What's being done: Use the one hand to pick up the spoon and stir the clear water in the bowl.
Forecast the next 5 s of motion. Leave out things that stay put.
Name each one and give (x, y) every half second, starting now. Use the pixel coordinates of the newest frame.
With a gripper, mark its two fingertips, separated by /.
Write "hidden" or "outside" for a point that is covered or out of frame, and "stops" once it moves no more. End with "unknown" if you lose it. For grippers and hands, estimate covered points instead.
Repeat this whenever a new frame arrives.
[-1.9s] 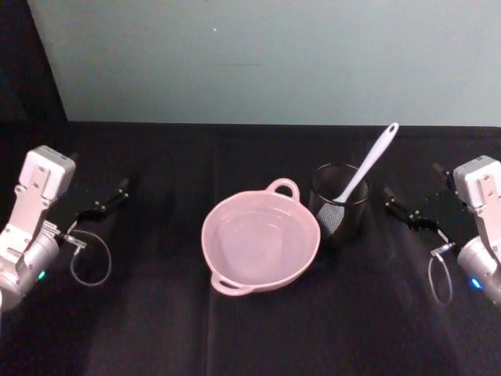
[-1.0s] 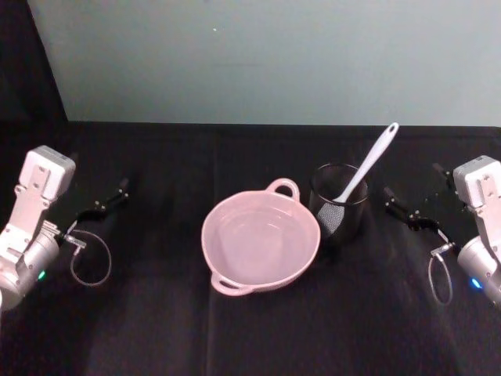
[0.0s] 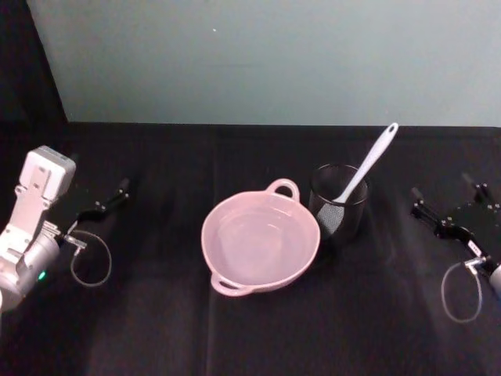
white silicone spatula: (355, 182) (355, 182) (355, 182) (355, 182) (355, 178) (354, 163) (354, 141) (347, 127) (310, 149) (273, 171) (253, 185)
robot's right gripper: (412, 193)/(460, 179) (385, 172)/(417, 175) (366, 140)/(389, 152) (377, 133)/(391, 141) (385, 138)/(388, 140) (391, 119)/(394, 119) (375, 78)/(380, 76) (371, 71)/(376, 68) (373, 74)/(378, 72) (283, 125)/(287, 122) (254, 167)/(258, 163)

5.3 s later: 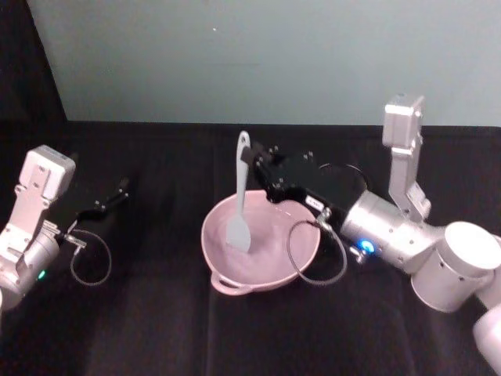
white silicone spatula: (240, 194) (271, 173) (276, 193) (251, 197) (251, 179) (278, 178) (271, 195) (245, 191) (267, 177) (271, 189) (270, 195)
robot's right gripper: (244, 152)/(248, 149) (276, 132)/(280, 129) (284, 154)/(288, 150) (248, 159)/(252, 156) (248, 131)/(252, 128) (292, 134)/(296, 131) (271, 163)/(275, 160) (243, 148)/(247, 145) (275, 128)/(279, 125) (286, 146)/(291, 143) (244, 156)/(248, 153)

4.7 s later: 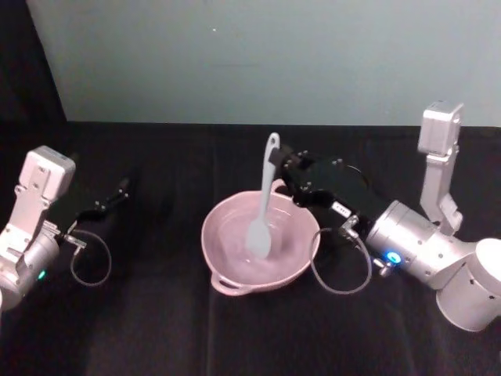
white silicone spatula: (265, 198) (273, 193) (281, 187) (290, 182) (255, 197) (246, 180) (281, 173) (268, 190) (237, 187) (274, 171) (283, 186)
robot's right gripper: (270, 156)/(274, 153) (242, 143)/(246, 141) (277, 125)/(281, 123) (300, 138)/(304, 136) (264, 157)/(268, 155) (246, 134)/(250, 132) (295, 125)/(299, 123) (269, 148)/(274, 145) (241, 140)/(245, 138) (284, 126)/(288, 124) (291, 144)/(295, 141)

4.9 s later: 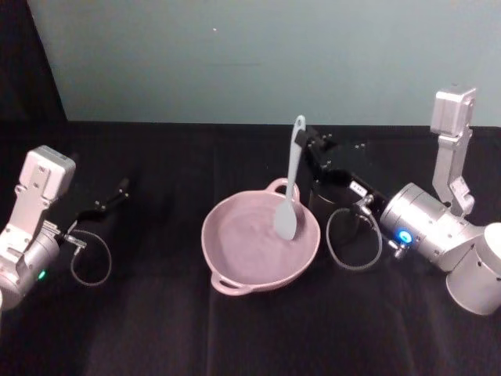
white silicone spatula: (291, 180) (249, 208) (246, 192) (273, 171) (297, 136) (328, 102) (347, 122) (347, 154) (347, 168) (351, 176) (351, 180)
robot's right gripper: (297, 138)/(301, 136) (252, 164)/(256, 161) (237, 146)/(242, 144) (287, 130)/(292, 128) (305, 94)/(310, 91) (342, 49)/(348, 46) (364, 74)/(370, 72) (365, 109)/(370, 108) (370, 122)/(374, 122) (377, 132)/(381, 132) (379, 138)/(382, 139)

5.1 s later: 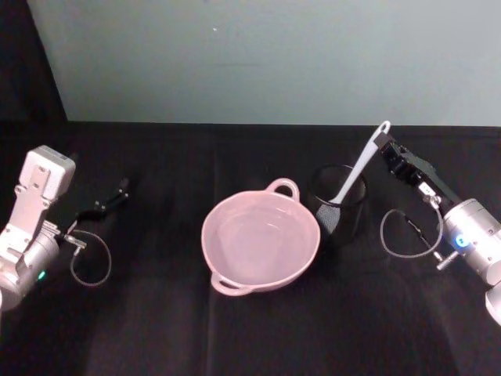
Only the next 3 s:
white silicone spatula: (351, 180) (358, 180) (362, 180) stops
robot's right gripper: (378, 139)/(382, 140) (388, 137)/(392, 138) (393, 134)/(397, 135) (392, 130)/(404, 134) (407, 154)/(434, 160) (411, 163)/(454, 159) (383, 172)/(428, 159)

